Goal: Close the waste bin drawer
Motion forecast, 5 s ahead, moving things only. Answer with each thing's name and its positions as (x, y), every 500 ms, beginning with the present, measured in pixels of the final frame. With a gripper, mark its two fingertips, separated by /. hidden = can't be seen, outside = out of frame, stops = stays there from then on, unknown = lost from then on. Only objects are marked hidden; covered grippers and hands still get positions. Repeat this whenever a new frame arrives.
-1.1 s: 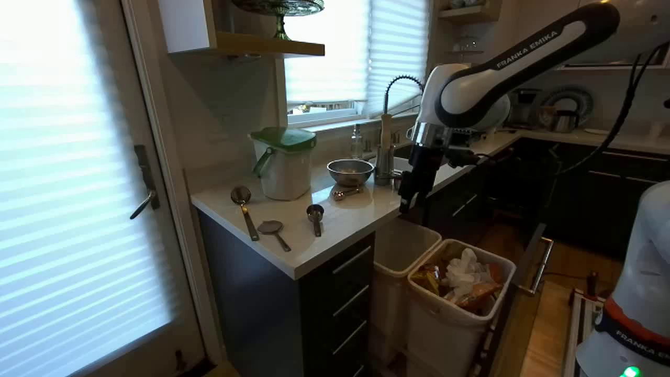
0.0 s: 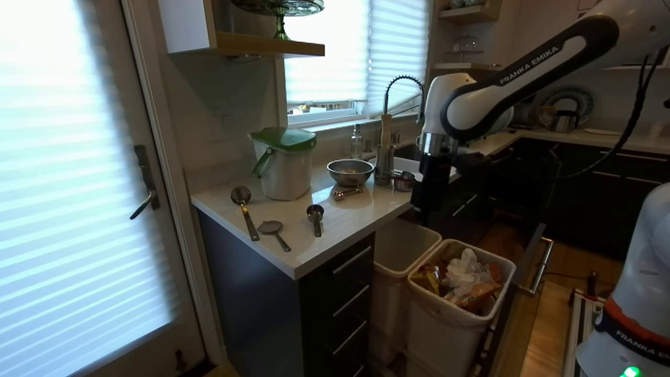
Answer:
dark pull-out waste bin drawer: (469, 306) (469, 306) (469, 306) (469, 306) (469, 306) (469, 306) (469, 306) (468, 306) (462, 305) (456, 304) (446, 302)
gripper: (436, 211)/(420, 220) (482, 219)/(470, 232) (509, 234)/(503, 249) (515, 238)/(508, 254) (521, 238)/(515, 254) (540, 249)/(535, 263) (551, 270)/(548, 275) (538, 287)/(538, 287) (537, 288)/(537, 288) (526, 281)/(526, 281) (503, 267)/(502, 267)

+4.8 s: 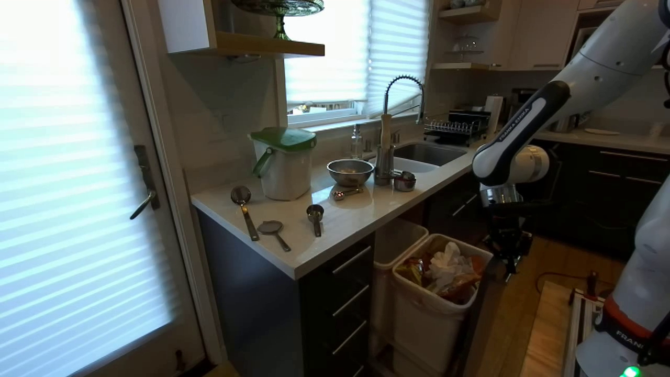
dark pull-out waste bin drawer: (452, 304) (437, 300) (428, 297) (423, 295) (421, 294) (418, 292) (415, 289) (411, 286) (407, 283) stops
gripper: (513, 272)/(512, 272) (488, 258)/(487, 258) (469, 240)/(469, 240) (466, 239)/(466, 239) (462, 239)/(462, 238) (449, 239)/(449, 238) (432, 232)/(432, 232) (415, 222)/(415, 222) (402, 215)/(401, 215) (418, 215)/(418, 215) (432, 220)/(430, 219)

